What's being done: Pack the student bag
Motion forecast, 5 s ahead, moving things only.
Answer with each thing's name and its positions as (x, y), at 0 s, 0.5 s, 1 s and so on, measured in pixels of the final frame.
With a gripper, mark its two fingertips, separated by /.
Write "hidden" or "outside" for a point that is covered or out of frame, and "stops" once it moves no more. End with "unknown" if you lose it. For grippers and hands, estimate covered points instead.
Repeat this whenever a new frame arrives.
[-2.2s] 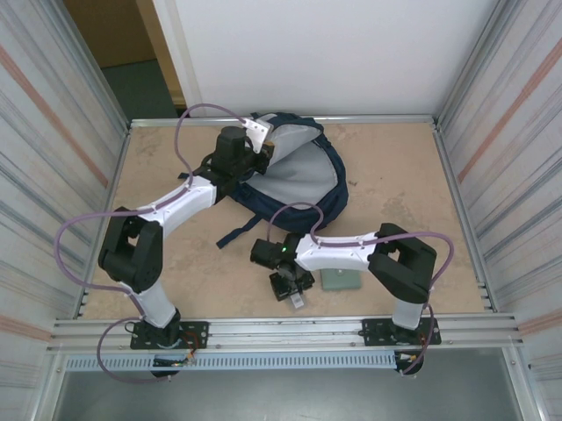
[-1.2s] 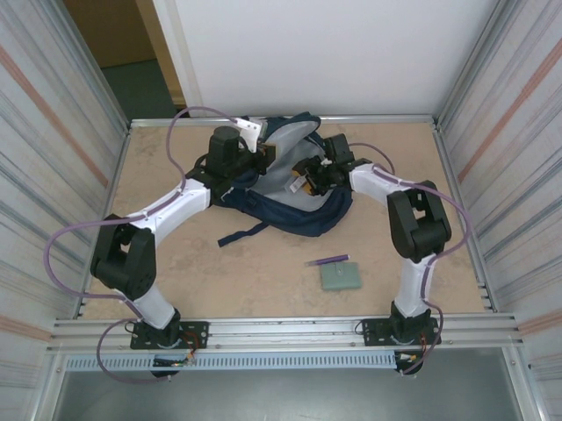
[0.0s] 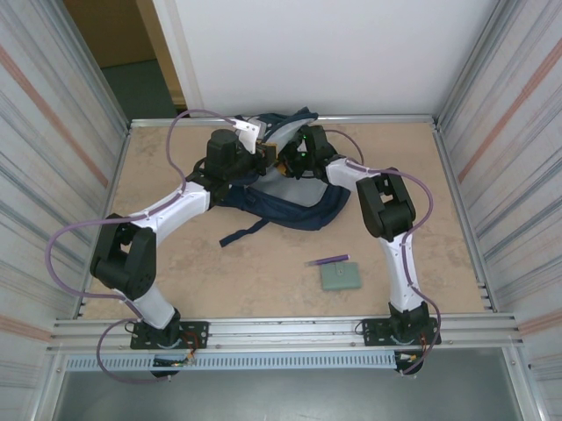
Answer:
navy blue backpack: (282, 172) (282, 172) (278, 172) (278, 175) (279, 175) (279, 175) (279, 175) (280, 176) (281, 181) stops
robot's left gripper: (274, 144)/(277, 145) (271, 143)/(274, 145) (278, 152)/(281, 154) (289, 166)/(295, 173) (291, 175)/(296, 182) (289, 173)/(292, 176) (290, 174)/(293, 177) (290, 170)/(292, 172) (285, 165)/(287, 167) (284, 162)/(286, 164) (286, 169)/(288, 170)
robot's right gripper: (270, 154)/(276, 163) (275, 160)/(283, 170) (312, 192)/(329, 199) (342, 243)/(374, 257) (344, 256)/(360, 287) (341, 263)/(351, 294) (339, 265)/(348, 292) (340, 267)/(348, 292) (333, 231)/(343, 256) (339, 255)/(355, 285) (343, 248)/(357, 278)

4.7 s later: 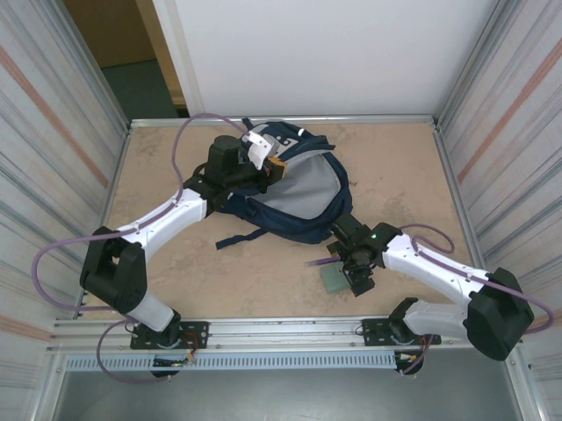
robot's left gripper: (284, 162)/(286, 164) (290, 172)/(296, 180) (236, 169)/(246, 168) (237, 194)/(248, 187) (236, 202)/(249, 192) (240, 191)/(240, 191) (244, 196)/(244, 196) (247, 195)/(247, 195) (248, 193)/(248, 192) (244, 191)/(244, 191) (239, 190)/(239, 190)
robot's right gripper: (336, 257)/(352, 286) (346, 239)/(361, 269) (305, 203)/(329, 217) (274, 216)/(296, 219) (271, 217)/(290, 218) (264, 216)/(285, 216) (247, 215)/(264, 221) (253, 211)/(262, 217) (256, 205)/(261, 208) (262, 209)/(265, 210) (269, 222)/(279, 223)

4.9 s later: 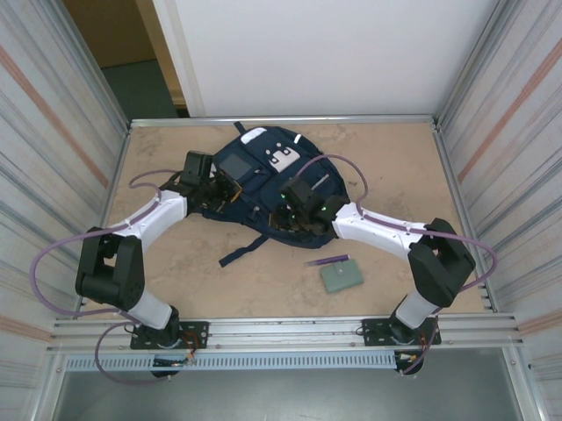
navy blue backpack: (278, 187) (282, 188) (281, 187) (280, 187) (278, 185) (275, 179) (267, 179) (258, 180) (255, 179) (263, 174) (249, 180)
robot's left gripper: (238, 189)/(238, 189) (244, 194)/(244, 194) (244, 197)/(244, 197) (244, 197)/(244, 197) (234, 192)/(234, 192) (222, 172)/(229, 164) (205, 198)/(216, 185) (223, 206)/(226, 203) (213, 204)/(213, 203) (204, 188)/(212, 178) (202, 212)/(213, 199)
robot's right gripper: (274, 220)/(281, 221) (249, 210)/(267, 215) (260, 213)/(270, 217) (270, 217)/(271, 218) (293, 222)/(294, 222) (289, 216)/(289, 216) (243, 208)/(243, 208) (231, 215)/(231, 215) (270, 221)/(270, 221) (264, 209)/(264, 209) (221, 216)/(221, 216)

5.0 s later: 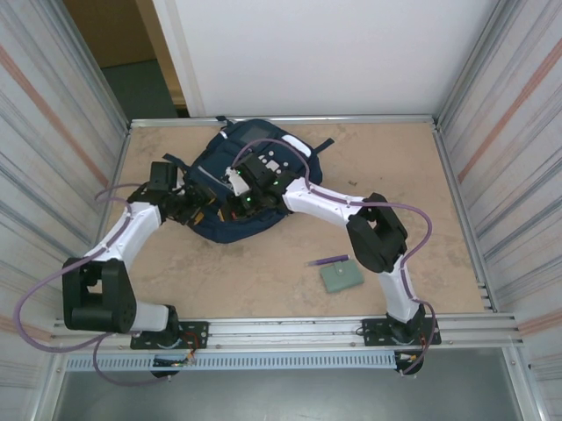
robot's left gripper: (202, 212)/(212, 199) (214, 209)/(214, 209) (208, 205)/(208, 205) (200, 195)/(210, 185) (209, 202)/(221, 191) (207, 208)/(220, 195) (214, 202)/(216, 200) (218, 193)/(218, 193) (220, 193)/(220, 193) stops
robot's right gripper: (221, 216)/(222, 216) (246, 221)/(246, 221) (311, 188)/(313, 188) (275, 195)/(288, 189) (259, 200)/(278, 189) (251, 212)/(266, 198) (252, 220)/(264, 203) (268, 221)/(274, 203) (263, 212)/(268, 199) (253, 214)/(254, 213) (233, 230)/(238, 225)

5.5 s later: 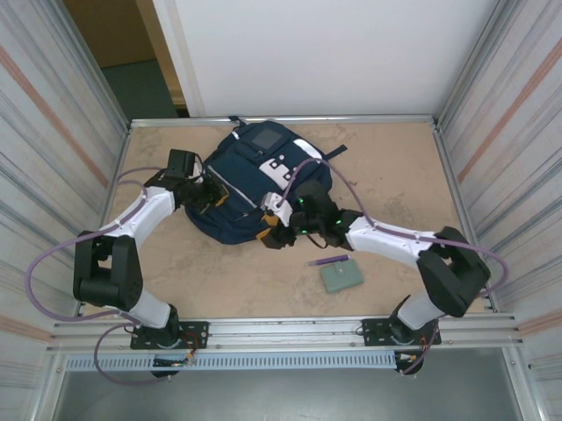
navy blue backpack: (256, 182) (256, 182) (258, 182) (261, 182) (264, 182) (265, 183) (267, 185) (270, 187) (270, 187) (272, 188) (280, 194)
robot's left gripper: (225, 195)/(226, 194) (226, 195)/(226, 194) (226, 198)/(234, 191) (245, 206)/(254, 213) (248, 205)/(252, 207) (246, 205)/(246, 205) (233, 201)/(233, 201) (234, 201)/(241, 208) (243, 207)/(243, 208) (246, 212)/(246, 212) (273, 213)/(273, 214)
robot's right gripper: (258, 235)/(263, 221) (259, 214)/(261, 196) (262, 203)/(262, 202) (264, 201)/(264, 199) (266, 201)/(266, 200) (269, 201)/(269, 200) (278, 200)/(278, 199) (282, 202)/(282, 201) (282, 203)/(282, 201) (292, 205)/(293, 192) (280, 217)/(283, 201)

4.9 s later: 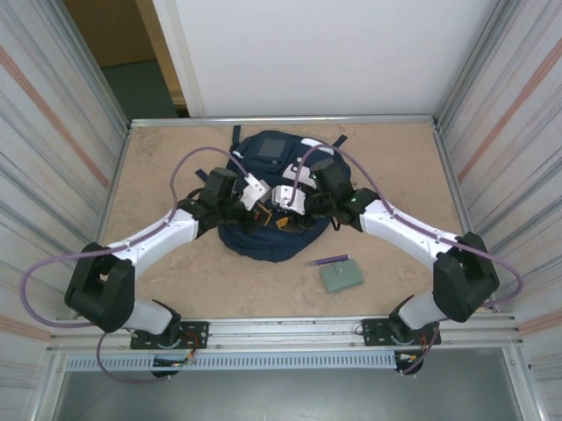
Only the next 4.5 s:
navy blue backpack: (280, 194) (281, 192) (282, 192) (287, 194) (280, 200) (282, 197) (284, 194) (286, 190) (289, 186) (294, 182)
robot's left gripper: (270, 213)/(270, 214) (242, 202)/(242, 202) (259, 208)/(259, 208) (271, 211)/(271, 211) (240, 202)/(240, 202) (220, 191)/(232, 198) (250, 185)/(258, 207) (269, 189)/(269, 191) (264, 173)/(265, 175) (276, 171)/(277, 172)
robot's right gripper: (278, 220)/(280, 202) (295, 203)/(296, 202) (292, 214)/(294, 200) (283, 209)/(284, 203) (277, 205)/(277, 204) (276, 204)/(276, 204) (275, 206)/(275, 205) (276, 211)/(285, 180) (346, 198)/(372, 215) (349, 264)/(361, 287)

